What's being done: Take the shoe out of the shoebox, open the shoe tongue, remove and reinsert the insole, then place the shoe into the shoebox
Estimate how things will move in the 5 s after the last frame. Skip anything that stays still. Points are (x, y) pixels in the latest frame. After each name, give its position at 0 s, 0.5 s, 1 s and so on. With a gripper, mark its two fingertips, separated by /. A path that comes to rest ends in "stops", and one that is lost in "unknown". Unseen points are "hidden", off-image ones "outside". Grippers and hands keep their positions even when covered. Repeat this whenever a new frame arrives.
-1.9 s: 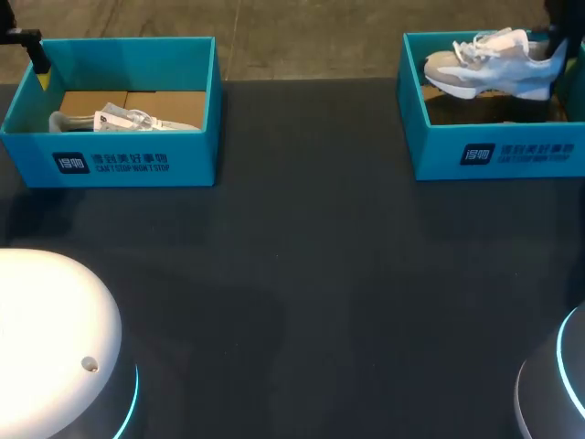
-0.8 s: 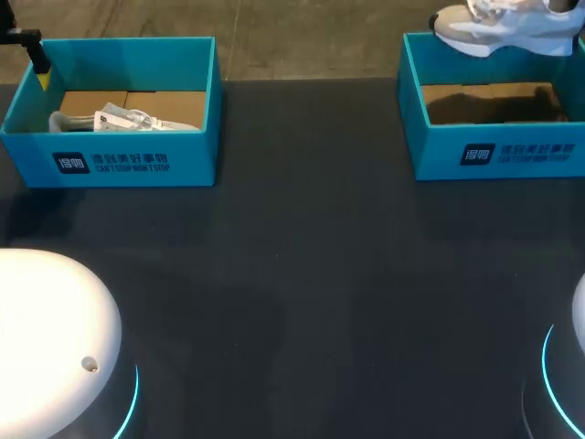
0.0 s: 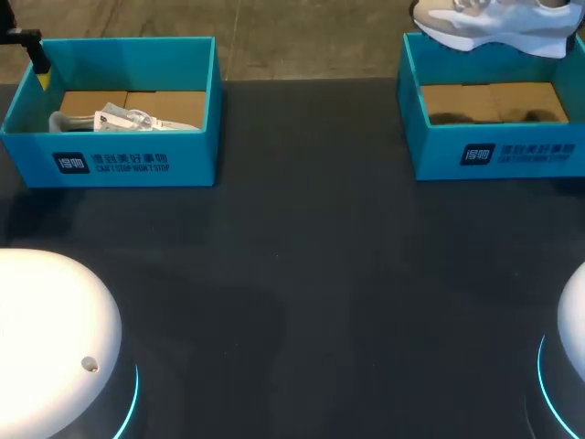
white and beige sneaker: (500, 16) (491, 35) (477, 58) (464, 80) (449, 106) (426, 144) (403, 182) (371, 222) (347, 252) (328, 275) (311, 296)
robot's right gripper: (577, 23)/outside (571, 44)/(580, 43) (565, 72)/(574, 71) (566, 74)/(576, 73) (536, 124)/(546, 123) (493, 187)/(503, 187) (494, 189)/(503, 189) (462, 226)/(472, 226) (438, 255)/(447, 254) (417, 276)/(426, 275) (400, 290)/(408, 289)

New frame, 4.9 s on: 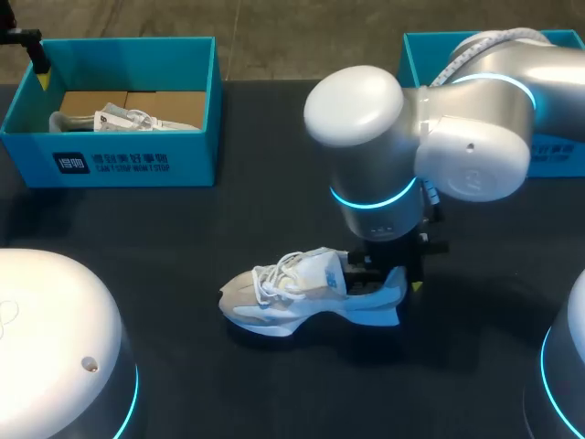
white and beige sneaker: (313, 293) (304, 308) (299, 312) stops
robot's right gripper: (404, 287)/(412, 286) (392, 301)/(400, 300) (387, 306)/(395, 305) (380, 310)/(395, 308) (358, 306)/(408, 300) (358, 285)/(410, 275) (377, 271)/(425, 251) (400, 268)/(433, 242) (409, 269)/(427, 240) (421, 292)/(428, 251) (428, 304)/(431, 260)

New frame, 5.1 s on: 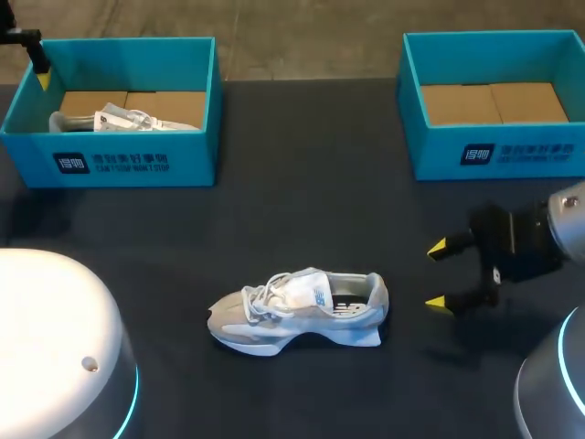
robot's right gripper: (430, 304)/(432, 260) (428, 307)/(429, 264) (434, 317)/(433, 275) (427, 317)/(425, 275) (420, 320)/(417, 277) (407, 327)/(406, 283) (393, 333)/(393, 290) (381, 331)/(380, 288) (373, 332)/(374, 288) (367, 331)/(368, 288) (359, 331)/(359, 287)

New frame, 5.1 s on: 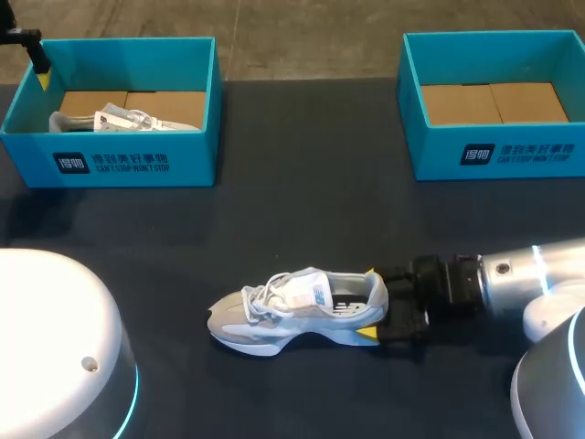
robot's left gripper: (42, 86)/outside (42, 86)/outside (42, 86)/outside (54, 86)/(4, 91) (84, 97)/(35, 114) (93, 101)/(47, 121) (56, 30)/(19, 57) (52, 17)/(31, 37) (70, 32)/(65, 54) (67, 39)/(67, 64) (72, 53)/(84, 77)

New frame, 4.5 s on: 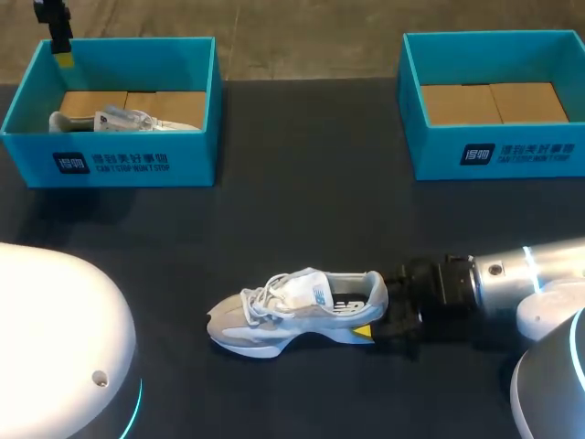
robot's left gripper: (67, 39)/(67, 64) (72, 53)/(84, 77) (81, 87)/(114, 105) (99, 118)/(135, 134) (106, 121)/(142, 139) (121, 164)/(172, 172) (145, 206)/(200, 209) (184, 225)/(240, 228) (195, 231)/(251, 232) (238, 266)/(296, 267) (269, 270)/(324, 270)

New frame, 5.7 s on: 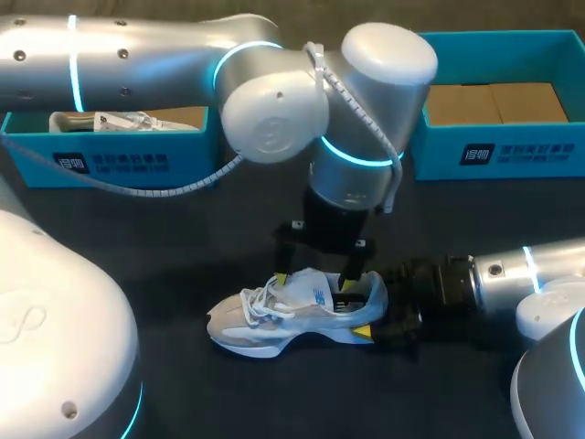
robot's left gripper: (284, 281)/(337, 285) (289, 293)/(331, 299) (293, 293)/(317, 297) (281, 290)/(300, 291) (274, 290)/(277, 290) (250, 287)/(252, 287) (231, 298)/(233, 298) (216, 300)/(232, 297) (203, 270)/(245, 266) (230, 242)/(255, 248) (267, 250)/(267, 250)

